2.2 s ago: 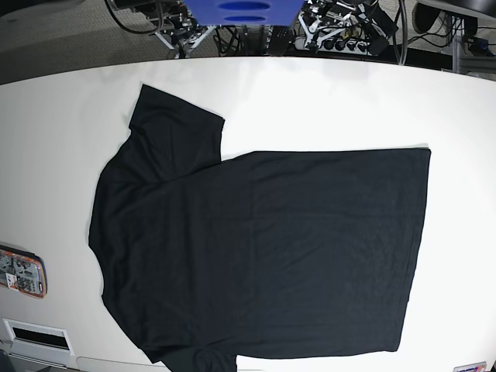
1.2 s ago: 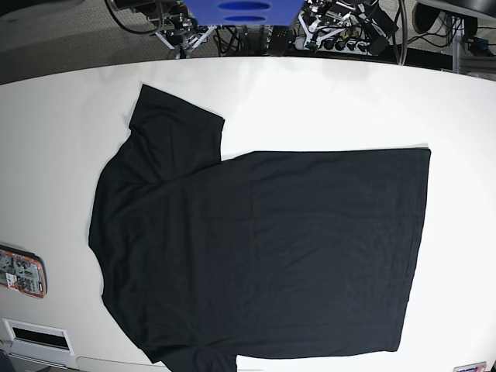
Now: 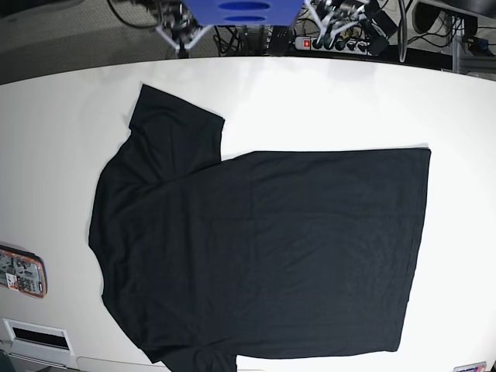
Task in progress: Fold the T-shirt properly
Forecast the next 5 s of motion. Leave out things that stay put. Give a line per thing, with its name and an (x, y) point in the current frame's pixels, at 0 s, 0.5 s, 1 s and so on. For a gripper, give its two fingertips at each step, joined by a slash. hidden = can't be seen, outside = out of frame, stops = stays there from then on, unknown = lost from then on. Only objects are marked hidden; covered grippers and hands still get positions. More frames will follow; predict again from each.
robot's left gripper: (326, 24)/(326, 24) outside outside outside outside (383, 0)/(383, 0) (412, 35)/(412, 35) (430, 48)/(430, 48) (422, 45)/(422, 45) (407, 35)/(407, 35) (405, 49)/(405, 49)
robot's right gripper: (190, 27)/(190, 27) outside outside outside outside outside (163, 31)/(163, 31) (147, 41)/(147, 41) (141, 48)/(141, 48) (122, 60)/(122, 60) (127, 69)/(111, 80)

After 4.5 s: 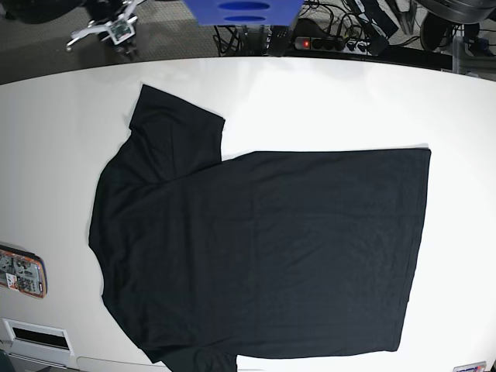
robot's left gripper: (407, 35)/(407, 35) (405, 49)/(405, 49) (415, 83)/(400, 82) (435, 121)/(422, 118) (434, 139)/(424, 135) (433, 137)/(423, 132) (410, 145)/(401, 137) (413, 156)/(405, 148) (415, 154)/(407, 146) (414, 153)/(406, 145) (431, 153)/(423, 145)
robot's right gripper: (122, 60)/(122, 60) (127, 69)/(111, 80) (116, 82)/(100, 92) (147, 90)/(135, 102) (178, 79)/(168, 91) (180, 87)/(173, 100) (185, 92)/(176, 106) (181, 114)/(173, 127) (173, 102)/(164, 116) (165, 116)/(155, 128) (159, 117)/(158, 118)

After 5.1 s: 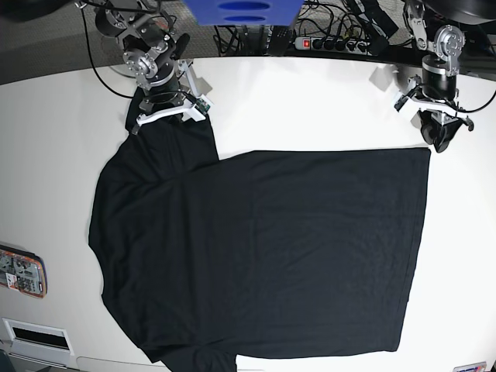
black T-shirt: (248, 244) (248, 244) (248, 243) (248, 243) (247, 242) (246, 241) (247, 240) (247, 240) (246, 248) (244, 259) (243, 267)
robot's left gripper: (436, 153)/(428, 145) (435, 143)/(427, 133) (427, 150)/(419, 135) (421, 164)/(415, 145) (407, 176)/(402, 157) (400, 161)/(400, 160) (419, 155)/(418, 154) (427, 160)/(426, 160) (422, 213)/(421, 212) (419, 239)/(419, 238) (405, 257)/(404, 256)
robot's right gripper: (158, 116)/(158, 117) (158, 116)/(157, 116) (158, 112)/(157, 113) (158, 112)/(157, 113) (159, 109)/(158, 110) (159, 106)/(158, 107) (161, 107)/(160, 108) (153, 111)/(153, 112) (139, 145)/(138, 146) (131, 203)/(131, 204) (122, 200)/(121, 201)

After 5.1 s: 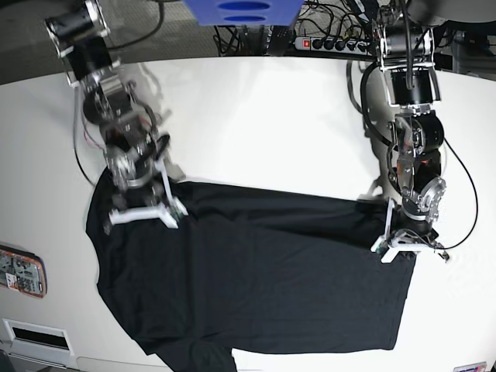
robot's left gripper: (410, 263)/(409, 262) (418, 269)/(418, 268) (427, 265)/(426, 264) (423, 266)/(422, 266) (422, 262)/(421, 261) (422, 262)/(421, 262) (422, 262)/(421, 262) (422, 262)/(421, 261) (421, 258)/(420, 257) (416, 250)/(415, 249) (409, 269)/(408, 268)
robot's right gripper: (127, 218)/(126, 219) (119, 231)/(118, 232) (116, 241)/(115, 242) (120, 243)/(119, 244) (137, 238)/(123, 253) (142, 233)/(122, 254) (149, 257)/(127, 279) (167, 219)/(148, 243) (169, 212)/(150, 235) (175, 236)/(154, 260) (179, 257)/(155, 281)

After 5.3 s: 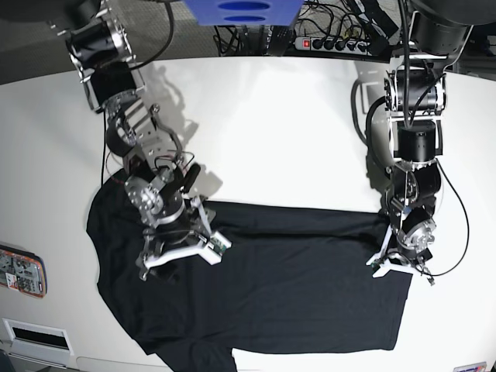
black T-shirt: (241, 272) (241, 272) (242, 272) (243, 273) (244, 274) (244, 275) (244, 271) (243, 267) (245, 249) (247, 231) (243, 213)
robot's left gripper: (407, 270)/(407, 269) (423, 282)/(416, 268) (397, 291)/(381, 282) (400, 256)/(384, 252) (397, 256)/(381, 253) (401, 243)/(386, 243) (408, 227)/(393, 227) (412, 219)/(398, 219) (419, 202)/(404, 201) (424, 159)/(408, 157) (427, 123)/(410, 120)
robot's right gripper: (178, 251)/(155, 276) (181, 236)/(158, 261) (168, 249)/(136, 263) (169, 218)/(140, 228) (173, 207)/(145, 215) (172, 214)/(144, 219) (175, 190)/(148, 193) (176, 180)/(149, 183) (173, 169)/(146, 173) (162, 142)/(133, 147) (151, 108)/(122, 114)

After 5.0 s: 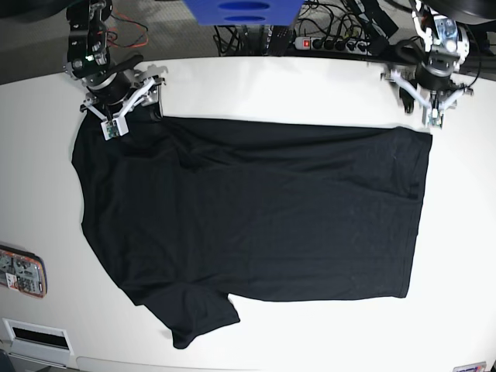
black T-shirt: (243, 213) (243, 213) (244, 209) (252, 192) (256, 184) stops
robot's left gripper: (427, 123)/(410, 120) (431, 174)/(414, 174) (416, 157)/(400, 156) (440, 115)/(425, 116) (450, 108)/(435, 110) (447, 126)/(430, 128) (445, 146)/(427, 147) (446, 150)/(428, 150) (435, 149)/(417, 149) stops
robot's right gripper: (151, 108)/(122, 114) (151, 107)/(122, 114) (151, 107)/(122, 113) (142, 83)/(112, 90) (137, 77)/(107, 84) (137, 77)/(107, 85) (136, 84)/(106, 93) (111, 101)/(80, 107) (150, 89)/(120, 102) (185, 102)/(156, 119) (190, 118)/(161, 136)

